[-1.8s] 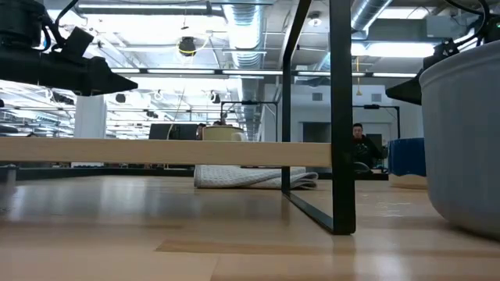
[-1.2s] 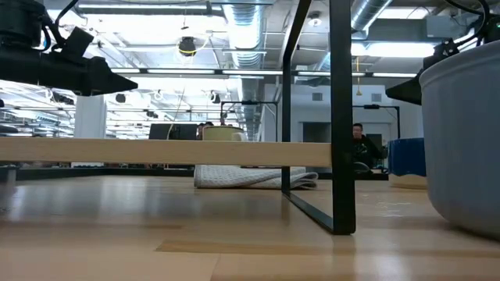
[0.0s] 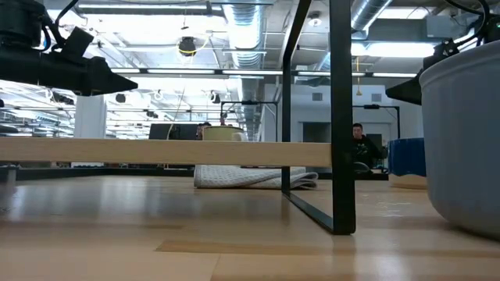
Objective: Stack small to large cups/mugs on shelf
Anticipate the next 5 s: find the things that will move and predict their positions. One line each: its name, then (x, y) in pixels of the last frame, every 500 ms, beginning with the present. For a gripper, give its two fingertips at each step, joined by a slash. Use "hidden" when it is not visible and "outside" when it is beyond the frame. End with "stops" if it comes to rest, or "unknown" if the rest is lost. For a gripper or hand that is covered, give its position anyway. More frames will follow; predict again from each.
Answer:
robot's right gripper: (385, 93)/(387, 96) (385, 93)/(387, 96) (385, 93)/(387, 96) (385, 93)/(387, 96) (385, 93)/(387, 96) (385, 92)/(387, 96) (386, 89)/(387, 96) (386, 91)/(388, 98) (384, 83)/(389, 104) (395, 22)/(390, 49) (366, 11)/(363, 39)

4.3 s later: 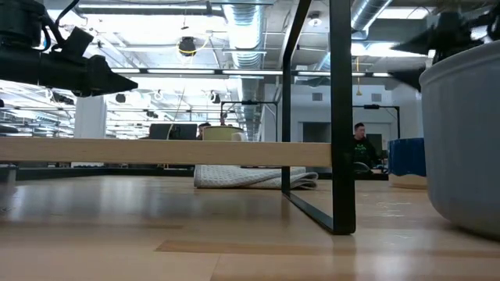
robot's right gripper: (388, 49)/(387, 73) (388, 7)/(382, 34) outside/(332, 29) outside/(346, 38) (492, 28)/(413, 95) (495, 86)/(413, 134) (458, 63)/(403, 127) (474, 82)/(417, 134) (469, 84)/(400, 132) (451, 94)/(405, 126) (443, 101)/(411, 123)

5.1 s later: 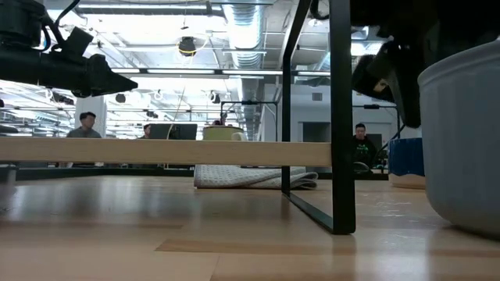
large gray mug: (466, 138) (459, 118) (445, 82) (396, 30) (306, 10) (238, 20) (225, 46) (223, 67) (221, 74) (222, 75) (212, 84)
robot's right gripper: (442, 108)/(414, 127) (440, 130)/(440, 131) (417, 108)/(417, 108) (373, 37)/(373, 37) (297, 9)/(297, 9) (236, 35)/(236, 35) (223, 45)/(223, 45) (222, 72)/(222, 72) (227, 83)/(227, 83) (229, 83)/(229, 83) (225, 98)/(225, 98)

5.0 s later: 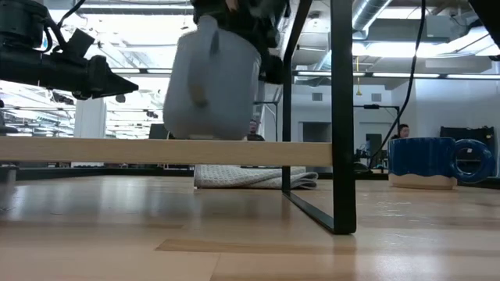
large gray mug: (212, 84) (223, 91) (223, 91) (215, 89) (207, 88) (202, 86) stops
robot's right gripper: (225, 98)/(225, 98) (225, 96)/(230, 102) (223, 95)/(228, 101) (214, 89)/(220, 96) (214, 89)/(220, 96) (214, 86)/(220, 94) (212, 84)/(220, 94) (207, 78)/(226, 99) (205, 72)/(225, 96) (214, 57)/(232, 82) (228, 64)/(243, 84)

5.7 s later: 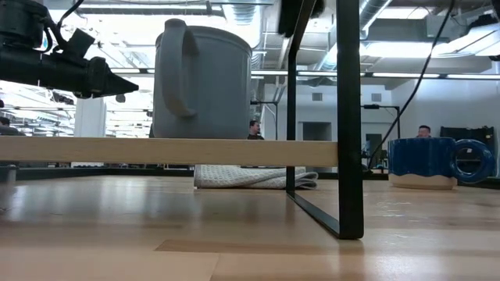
blue mug with tan base: (434, 163) (434, 163) (434, 163) (434, 163) (434, 163) (434, 163) (434, 163) (434, 163) (434, 163) (434, 163) (415, 146)
robot's right gripper: (278, 35)/(285, 39) (331, 10)/(338, 11) (367, 37)/(376, 38) (385, 71)/(397, 72) (396, 104)/(406, 101) (401, 123)/(405, 117) (397, 118)/(399, 115) (422, 140)/(428, 138) (417, 149)/(425, 146) (420, 154)/(427, 151) (422, 154)/(422, 154)

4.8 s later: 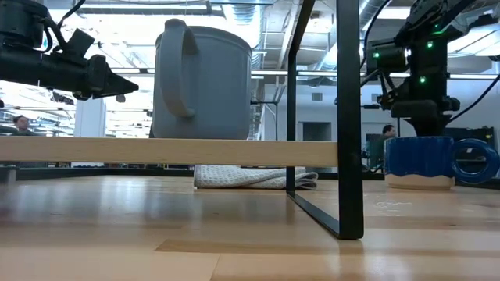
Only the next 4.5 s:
blue mug with tan base: (434, 162) (387, 121) (340, 79) (293, 46) (242, 48) hidden hidden hidden (252, 131) (268, 138)
robot's right gripper: (423, 156)/(426, 154) (410, 151)/(411, 151) (361, 101)/(362, 101) (312, 47)/(313, 48) (256, 46)/(257, 47) (225, 73)/(226, 74) (211, 97)/(212, 97) (233, 117)/(234, 117) (247, 122)/(247, 123) (268, 128)/(268, 128)

